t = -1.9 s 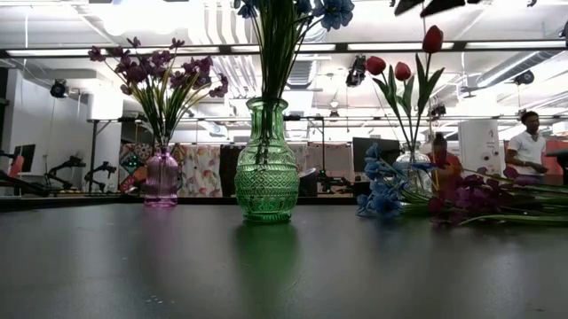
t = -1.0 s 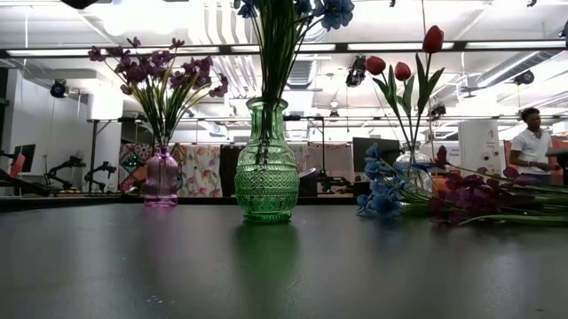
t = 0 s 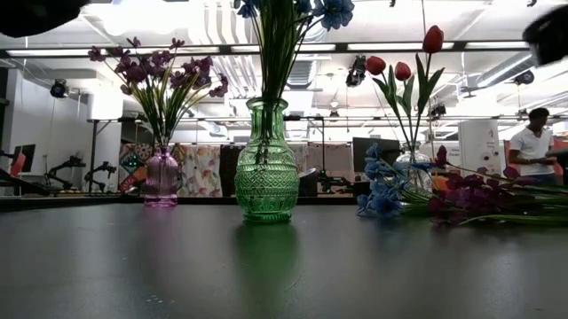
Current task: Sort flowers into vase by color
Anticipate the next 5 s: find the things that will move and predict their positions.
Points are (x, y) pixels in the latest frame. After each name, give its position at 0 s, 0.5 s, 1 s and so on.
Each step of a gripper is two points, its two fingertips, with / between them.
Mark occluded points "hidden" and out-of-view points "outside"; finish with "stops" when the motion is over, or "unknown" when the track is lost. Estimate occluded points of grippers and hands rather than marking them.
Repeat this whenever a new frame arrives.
purple flower bunch: (508, 197) (505, 196) (501, 162) (501, 113) hidden hidden hidden hidden hidden hidden hidden

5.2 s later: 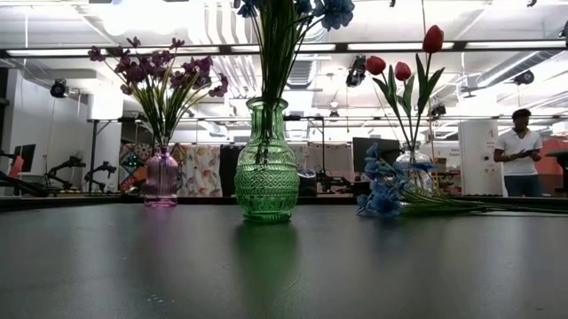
purple flower bunch: hidden hidden hidden (173, 22) (176, 30) (181, 43) (183, 54) (183, 65) (182, 76) (183, 82) (182, 82)
purple flower bunch: (160, 96) (160, 96) (160, 96) (160, 96) (160, 96) (161, 96) (167, 98) (171, 100) stops
left gripper: outside outside outside (179, 31)/(173, 27) (179, 44)/(173, 39) (179, 65)/(173, 60) (183, 76)/(177, 70) (188, 86)/(182, 81) (191, 99)/(184, 93) (192, 107)/(185, 102) (193, 110)/(186, 105)

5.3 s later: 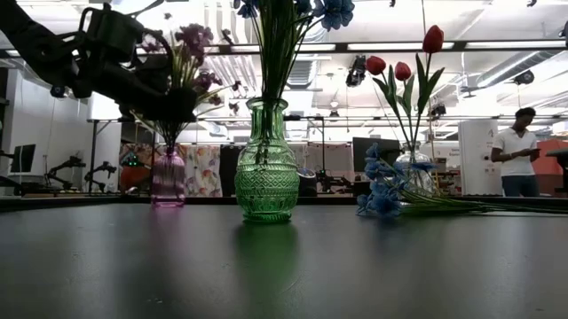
purple flower bunch: (181, 82) (180, 81) (180, 80) (178, 79) (176, 78) (175, 78) (170, 79) (166, 80) stops
left gripper: (193, 113)/(186, 106) (194, 116)/(186, 110) (195, 120)/(186, 115) (194, 123)/(185, 118) (189, 127)/(180, 121) (185, 131)/(177, 126) (180, 137)/(172, 133) (175, 142)/(167, 138) (174, 137)/(166, 135) stops

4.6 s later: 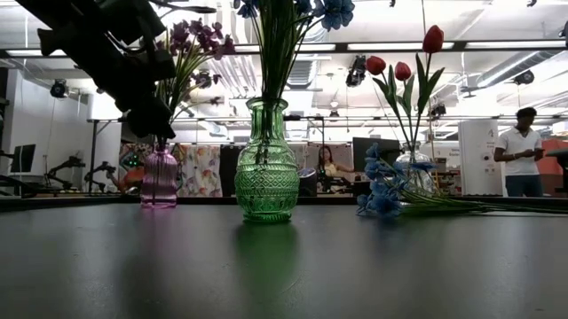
purple flower bunch: (162, 79) (162, 77) (157, 81) (153, 81) (148, 80) (143, 80) (137, 80) (132, 74) (126, 63) (121, 53) (116, 40)
purple flower bunch: (167, 95) (168, 95) (166, 95) (166, 95) (165, 95) (164, 94) (163, 93) (162, 92) (160, 90) stops
pink glass vase: (159, 178) (159, 178) (159, 178) (159, 178) (158, 178) (152, 178) (145, 177) (142, 177) (139, 177) stops
left gripper: (174, 137)/(166, 135) (178, 134)/(170, 131) (179, 141)/(171, 137) (177, 141)/(169, 140) (174, 136)/(164, 136) (164, 118)/(155, 117) (155, 100)/(146, 98) (153, 76)/(144, 73) (159, 47)/(149, 44) (159, 25)/(149, 23) outside

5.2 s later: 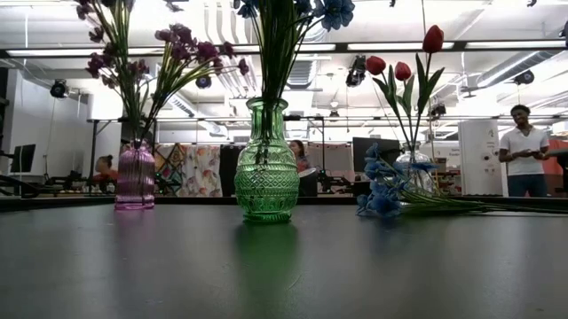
purple flower bunch: (114, 32) (110, 32) (117, 24) (136, 7) hidden hidden hidden hidden hidden hidden hidden

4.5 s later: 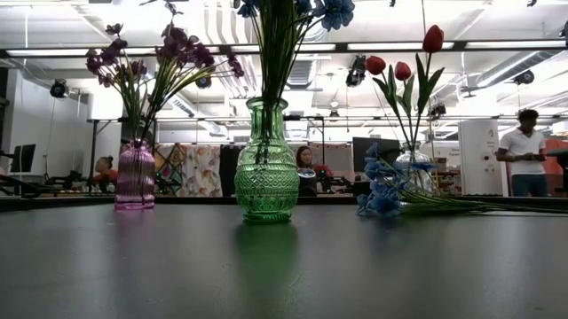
purple flower bunch: hidden hidden (253, 22) (264, 24) (271, 25) (276, 21) hidden hidden hidden hidden hidden

